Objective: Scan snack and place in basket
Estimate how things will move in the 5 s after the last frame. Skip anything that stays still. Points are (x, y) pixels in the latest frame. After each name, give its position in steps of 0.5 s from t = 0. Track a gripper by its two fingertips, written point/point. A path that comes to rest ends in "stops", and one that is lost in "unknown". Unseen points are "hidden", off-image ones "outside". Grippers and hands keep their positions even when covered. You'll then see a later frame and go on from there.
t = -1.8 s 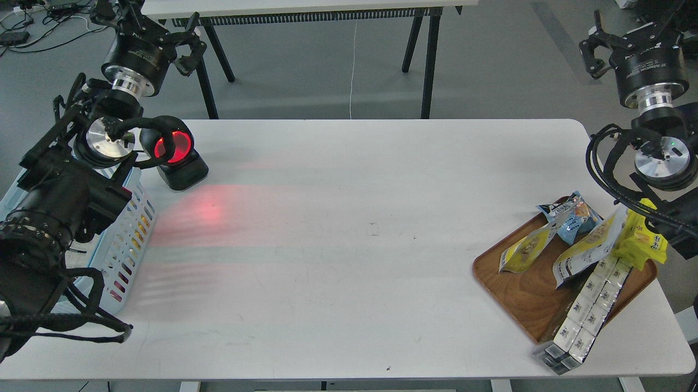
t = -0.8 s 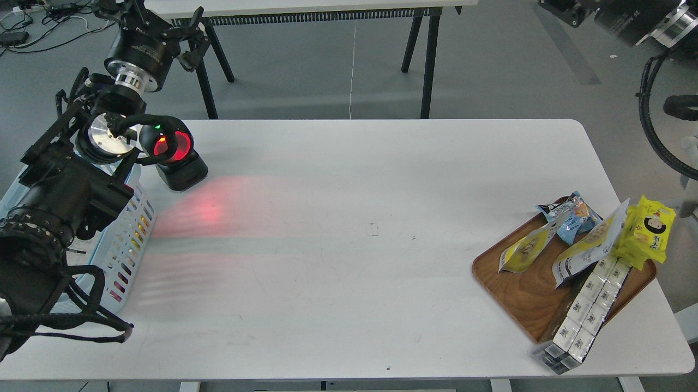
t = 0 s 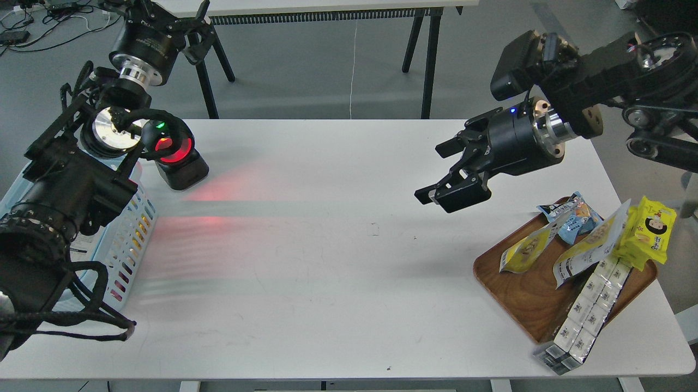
yellow and white snack pouch: (531, 245) (531, 245) (531, 245) (533, 242) (533, 234) (524, 214) (479, 183) (403, 187) (367, 209) (363, 220) (360, 231)
robot's left gripper: outside/(211, 6) outside/(208, 4) outside/(207, 4) outside/(208, 6) outside/(207, 4) outside/(206, 3) outside/(203, 2) outside/(205, 2) outside outside outside
robot's right gripper: (420, 191)/(439, 149) (479, 254)/(479, 203) (529, 264)/(528, 218) (555, 243)/(558, 217) (556, 230)/(557, 226) (547, 214)/(547, 213) (500, 157)/(500, 157) (412, 174)/(412, 173) (362, 191)/(362, 190) (356, 207)/(356, 206) (353, 216)/(353, 214)

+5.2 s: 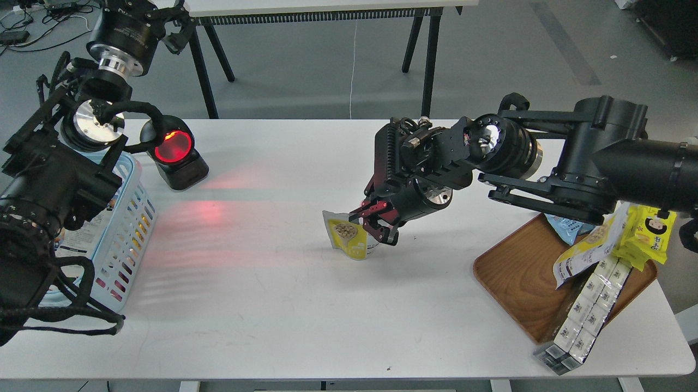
yellow and white snack pouch: (358, 234) (363, 229) (363, 229) (363, 229) (363, 229) (363, 229) (363, 229) (363, 229) (363, 227) (366, 220) (313, 197)
robot's left gripper: outside outside outside outside outside (417, 126)/(385, 91) (396, 219)/(380, 177) (371, 224)/(361, 197) (352, 220)/(351, 216) (358, 217)/(358, 217) (298, 190)/(298, 190)
robot's right gripper: (354, 219)/(354, 214) (361, 211)/(365, 165) (379, 107)/(407, 80) outside/(509, 1) outside outside/(593, 33) (645, 10)/(585, 45) (651, 21)/(590, 54) (655, 19)/(593, 51) (659, 17)/(596, 49) (663, 14)/(599, 46)

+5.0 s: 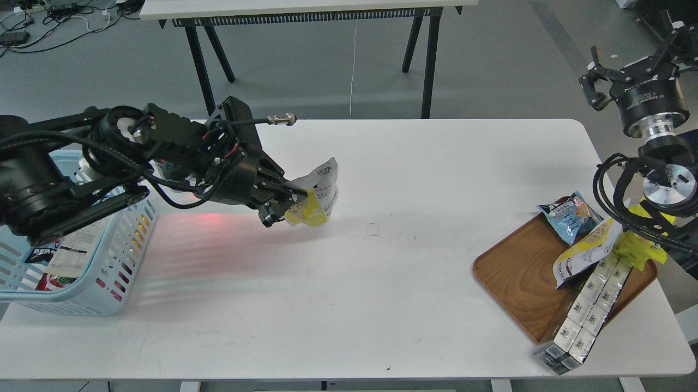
yellow and white snack pouch: (311, 196) (239, 168) (225, 163) (225, 165) (227, 167) (215, 158) (164, 120) (112, 82) (52, 134) (74, 179) (77, 219)
robot's left gripper: (294, 188)/(294, 188) (221, 162)/(221, 162) (216, 159)/(216, 159) (216, 163)/(216, 162) (218, 164)/(218, 164) (218, 161)/(218, 161) (204, 152)/(204, 152) (105, 76)/(104, 76) (32, 140)/(31, 140) (61, 178)/(59, 177) (70, 177)/(45, 162)

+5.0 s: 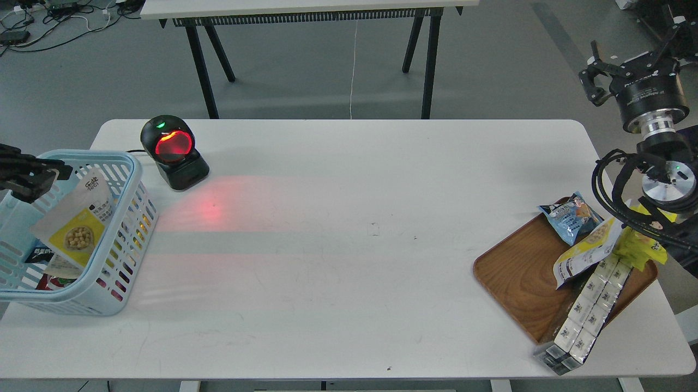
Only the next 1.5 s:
robot's left gripper: (70, 175)/(43, 158) outside outside outside
robot's right gripper: (664, 8)/(599, 41) outside/(611, 11) outside outside

